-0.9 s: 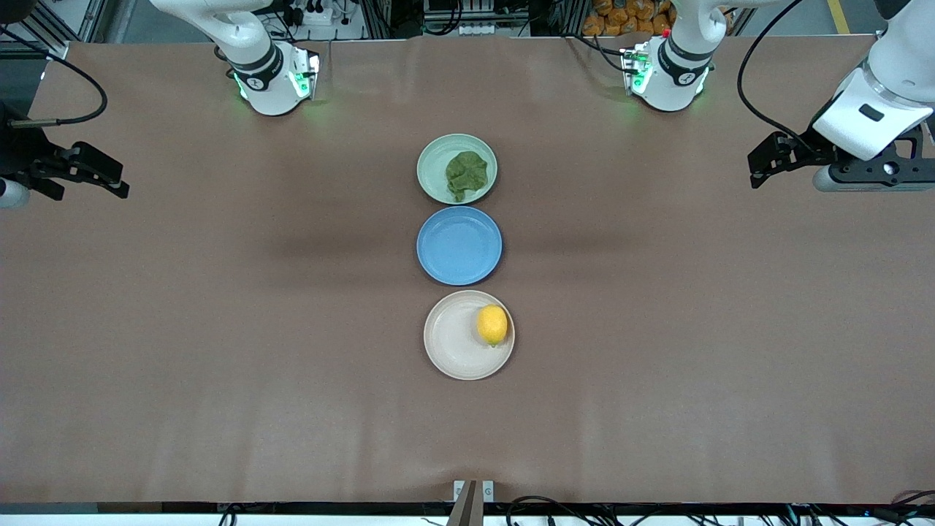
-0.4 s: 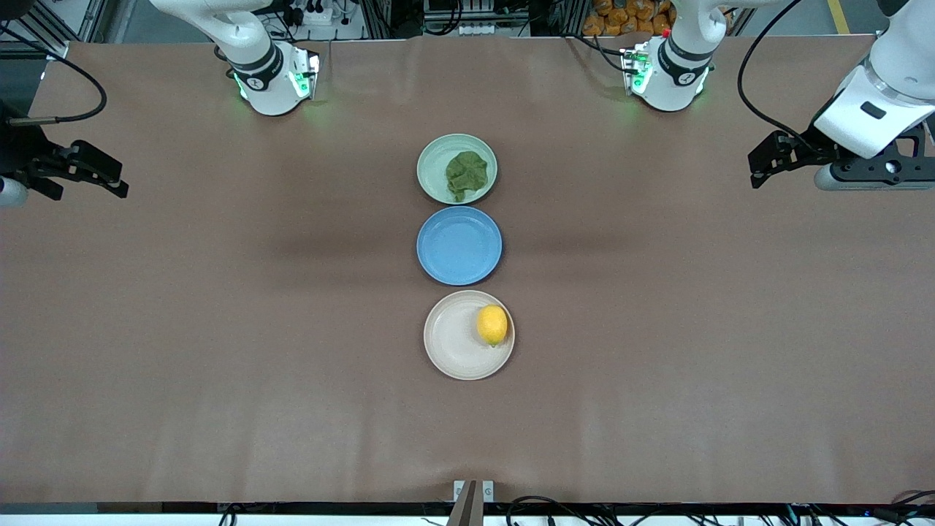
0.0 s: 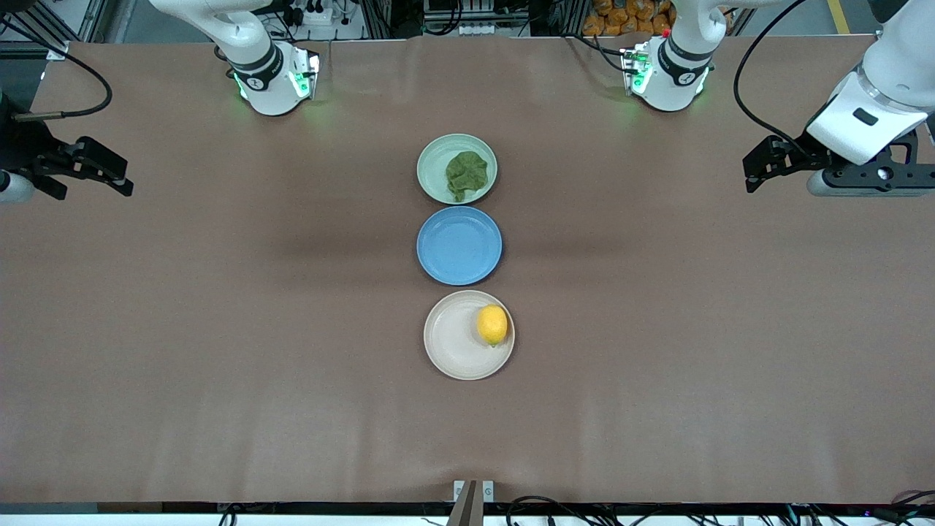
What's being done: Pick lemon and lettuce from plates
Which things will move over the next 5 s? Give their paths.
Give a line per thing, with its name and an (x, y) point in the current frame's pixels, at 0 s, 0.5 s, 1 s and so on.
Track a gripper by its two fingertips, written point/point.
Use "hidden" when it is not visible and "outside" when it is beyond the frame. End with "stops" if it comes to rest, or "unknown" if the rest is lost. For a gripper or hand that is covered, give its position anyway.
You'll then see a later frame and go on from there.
yellow lemon: (492, 324) (492, 324) (492, 324) (492, 324) (492, 324) (492, 324) (492, 324) (492, 324) (499, 325) (545, 327) (591, 330)
green lettuce leaf: (466, 174) (466, 174) (466, 174) (466, 174) (466, 174) (466, 174) (466, 174) (466, 174) (464, 175) (453, 184) (442, 193)
robot's left gripper: (750, 189)/(811, 189) (747, 199)/(806, 199) (684, 251)/(737, 248) (588, 307)/(634, 298) (514, 343)/(555, 335) (480, 340)/(519, 334) (475, 334)/(513, 328) (471, 329)/(509, 324) (474, 329)/(500, 325) (480, 329)/(506, 324) (546, 339)/(574, 331)
robot's right gripper: (68, 194)/(129, 191) (84, 192)/(144, 188) (204, 189)/(259, 188) (339, 177)/(386, 180) (398, 157)/(441, 158) (425, 161)/(463, 164) (443, 168)/(479, 171) (450, 170)/(485, 171) (452, 177)/(479, 176) (462, 182)/(472, 182) (460, 193)/(461, 194)

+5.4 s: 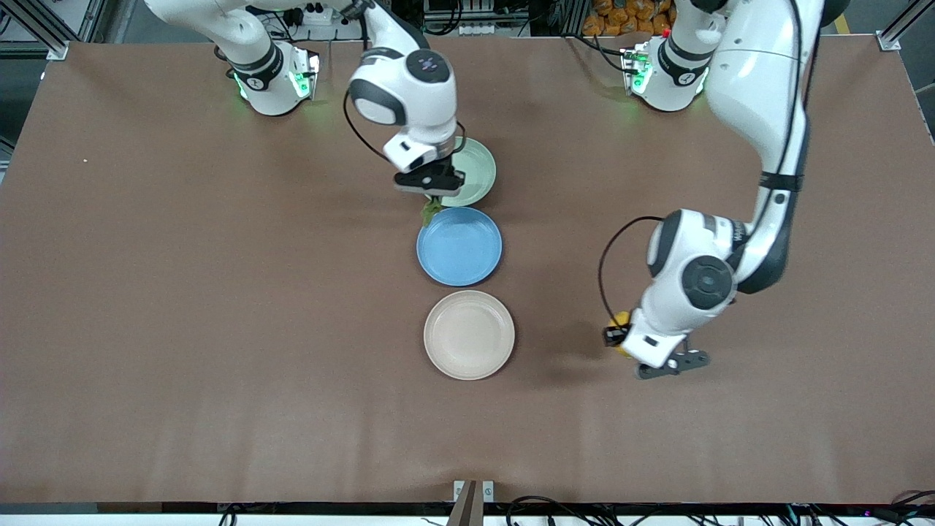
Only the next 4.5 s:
yellow lemon: (624, 332) (642, 333) (660, 334) (675, 334) stops
green lettuce leaf: (434, 199) (362, 230) (290, 261) (229, 288) (235, 288) stops
robot's left gripper: (615, 342)/(642, 336) (672, 344)/(699, 339) (662, 334)/(702, 326) (693, 321)/(738, 312) (741, 259)/(797, 255) (745, 214)/(805, 214) (752, 200)/(813, 202) (741, 204)/(802, 206) stops
robot's right gripper: (434, 201)/(435, 201) (326, 244)/(327, 244) (228, 267)/(229, 267) (227, 292)/(228, 292) (226, 298)/(235, 299) (195, 297)/(230, 300) (179, 284)/(220, 287) (162, 263)/(208, 265) (104, 226)/(159, 228) (72, 198)/(130, 201)

